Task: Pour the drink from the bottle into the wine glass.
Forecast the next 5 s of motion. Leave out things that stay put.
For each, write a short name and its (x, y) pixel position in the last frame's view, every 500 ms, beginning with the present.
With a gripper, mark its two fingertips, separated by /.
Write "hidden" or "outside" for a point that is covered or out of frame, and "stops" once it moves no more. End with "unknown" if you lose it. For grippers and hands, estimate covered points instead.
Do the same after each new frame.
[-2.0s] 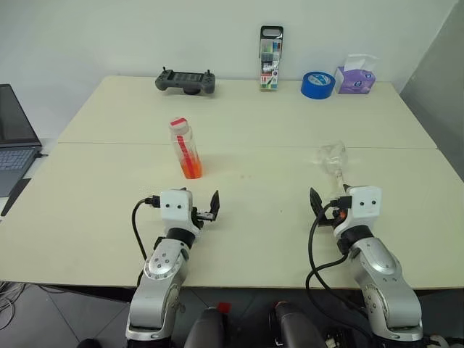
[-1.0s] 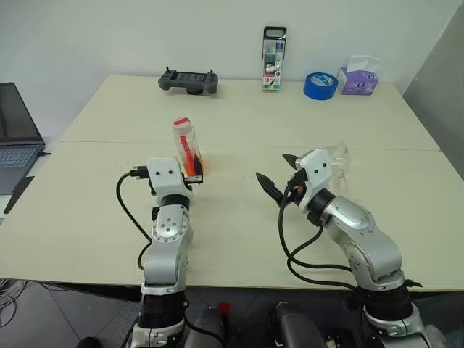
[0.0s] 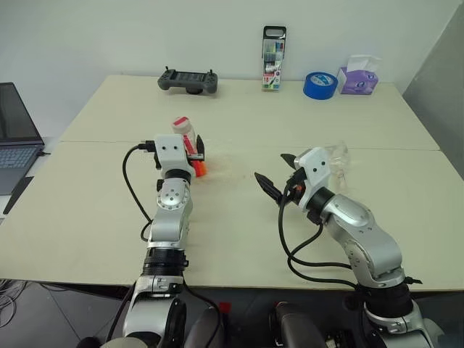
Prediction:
clear bottle with red stripe: (189, 149) (191, 149) (210, 156) (233, 165) (250, 172) (255, 176) (260, 180) (257, 177) (255, 175) stops
bottle cap with red stripe: (181, 123) (183, 123) (204, 131) (232, 140) (251, 146) (257, 150) (263, 153) (258, 152) (256, 149) stops
left gripper: (166, 137)/(199, 134) (167, 130)/(199, 128) (196, 137)/(218, 140) (221, 144)/(242, 155) (238, 149)/(260, 165) (245, 152)/(268, 170) (252, 155)/(276, 174) (248, 155)/(271, 172) (246, 153)/(267, 170) stops
right gripper: (254, 172)/(281, 154) (254, 173)/(281, 154) (246, 166)/(273, 147) (235, 157)/(264, 137) (233, 151)/(261, 131) (241, 157)/(259, 137) (249, 163)/(257, 144) (244, 161)/(257, 139) (241, 153)/(267, 131) (239, 147)/(270, 132) (240, 151)/(262, 139)

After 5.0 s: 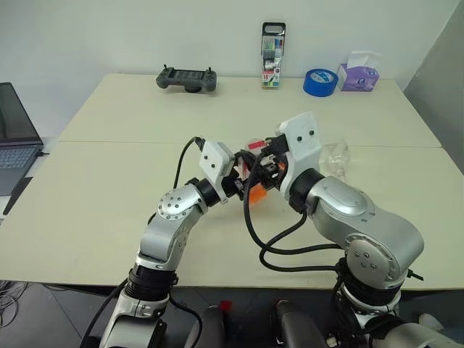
clear bottle with red stripe: (256, 173) (266, 176) (261, 173) (256, 171) (258, 171) (260, 171) (265, 172) (265, 171) (264, 168) stops
bottle cap with red stripe: (257, 146) (267, 152) (260, 149) (255, 146) (256, 146) (258, 146) (264, 145) (263, 146) stops
left gripper: (246, 151)/(268, 168) (257, 156)/(279, 174) (251, 152)/(276, 167) (247, 151)/(269, 167) (249, 152)/(271, 167) (250, 151)/(274, 167) (255, 151)/(280, 166) (255, 151)/(281, 165) (254, 150)/(278, 165) (253, 148)/(277, 162) (252, 148)/(273, 165)
right gripper: (240, 151)/(262, 139) (254, 161)/(268, 143) (248, 172)/(259, 139) (239, 155)/(263, 131) (238, 147)/(267, 133) (240, 152)/(261, 139) (250, 154)/(259, 137) (254, 156)/(254, 138) (242, 152)/(254, 121) (236, 142)/(257, 119) (248, 150)/(269, 126)

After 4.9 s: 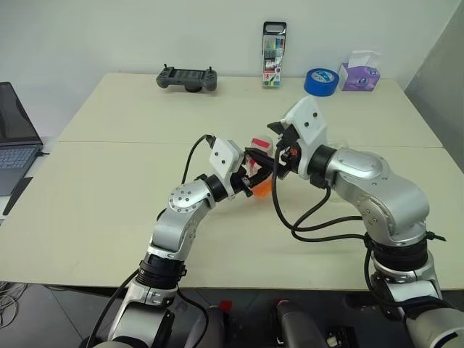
clear bottle with red stripe: (261, 168) (258, 164) (257, 163) (257, 163) (258, 164) (254, 164) (235, 157) (216, 150) (186, 143) (157, 143) (154, 144)
bottle cap with red stripe: (261, 144) (260, 141) (257, 138) (278, 124) (299, 111) (370, 132) hidden hidden hidden (387, 207) (387, 207)
left gripper: (252, 149)/(273, 166) (249, 145)/(272, 159) (246, 144)/(269, 159) (247, 145)/(271, 158) (248, 145)/(273, 157) (245, 145)/(270, 155) (225, 139)/(249, 147) (205, 133)/(228, 139) (174, 127)/(195, 129) (141, 127)/(163, 126) (136, 127)/(160, 126)
right gripper: (245, 149)/(267, 125) (260, 153)/(280, 128) (249, 145)/(270, 118) (266, 128)/(287, 109) (283, 112)/(304, 100) (357, 128)/(376, 125) (323, 140)/(344, 130) (289, 151)/(313, 134) (244, 170)/(267, 145) (210, 175)/(231, 151) (211, 175)/(232, 151)

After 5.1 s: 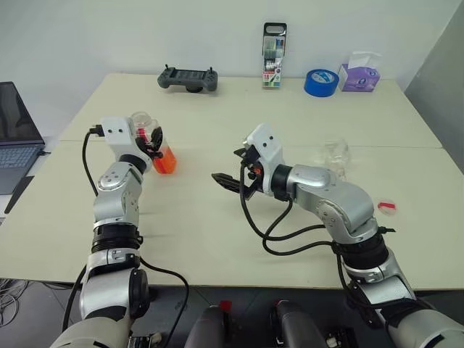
clear wine glass: (338, 168) (338, 168) (338, 168) (338, 168) (338, 168) (338, 168) (341, 167) (344, 155) (319, 135) (263, 129) (242, 131)
left gripper: (136, 127)/(160, 126) (134, 140)/(167, 143) (142, 151)/(176, 155) (167, 166)/(202, 170) (252, 171)/(274, 196) (259, 170)/(281, 195) (259, 175)/(281, 198) (256, 173)/(279, 197) (239, 171)/(263, 192) (200, 172)/(227, 187) (186, 172)/(215, 186)
right gripper: (212, 175)/(233, 152) (218, 173)/(240, 151) (227, 171)/(249, 149) (254, 168)/(277, 149) (333, 161)/(347, 150) (329, 173)/(348, 159) (329, 181)/(349, 172) (332, 167)/(346, 161) (308, 151)/(321, 146) (258, 147)/(268, 144) (240, 149)/(248, 147)

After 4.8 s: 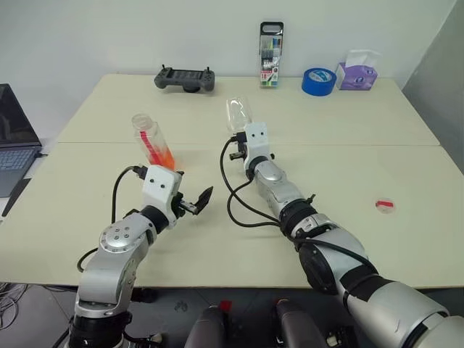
clear bottle with red stripe: (154, 145) (156, 146) (157, 147) (158, 148) (155, 148) (155, 147) (155, 146) (155, 146) (155, 145) (156, 143) (181, 113)
clear wine glass: (241, 128) (245, 135) (249, 143) (253, 149) (252, 149) (254, 149) (255, 149) stops
left gripper: (184, 173)/(213, 186) (189, 170)/(217, 185) (194, 167)/(221, 183) (198, 165)/(225, 181) (199, 165)/(226, 181) (173, 170)/(204, 180) (143, 159)/(178, 162) (133, 146)/(168, 146) (133, 135)/(166, 136) (141, 130)/(165, 130) (175, 100)/(198, 109)
right gripper: (239, 146)/(246, 144) (242, 154)/(250, 151) (245, 161)/(253, 158) (247, 167)/(257, 164) (241, 179)/(262, 170) (260, 188)/(285, 172) (262, 160)/(282, 129) (250, 138)/(267, 100) (250, 144)/(267, 106) (251, 145)/(267, 107) (272, 162)/(297, 133)

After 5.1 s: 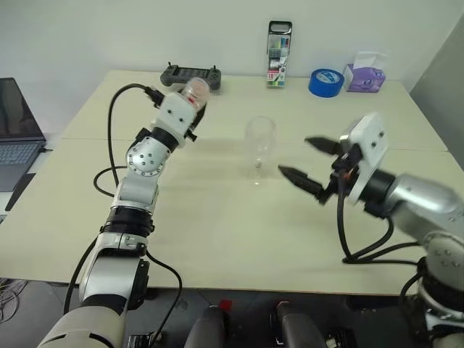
clear bottle with red stripe: (187, 105) (216, 99) (220, 96) (222, 93) (221, 90) (223, 90) (224, 89) (225, 85) (215, 86) (177, 116) (156, 134)
left gripper: (183, 92)/(206, 104) (228, 79)/(233, 107) (238, 85)/(232, 111) (241, 85)/(234, 110) (241, 81)/(234, 107) (242, 82)/(236, 108) (245, 81)/(238, 107) (246, 78)/(238, 103) (226, 67)/(229, 96) (170, 98)/(188, 108) (139, 117)/(162, 119)
right gripper: (278, 166)/(304, 139) (266, 171)/(294, 149) (267, 169)/(294, 146) (266, 169)/(294, 146) (265, 168)/(292, 144) (264, 168)/(291, 144) (264, 168)/(291, 144) (265, 169)/(291, 144) (260, 159)/(287, 133) (231, 139)/(257, 108) (207, 147)/(231, 115)

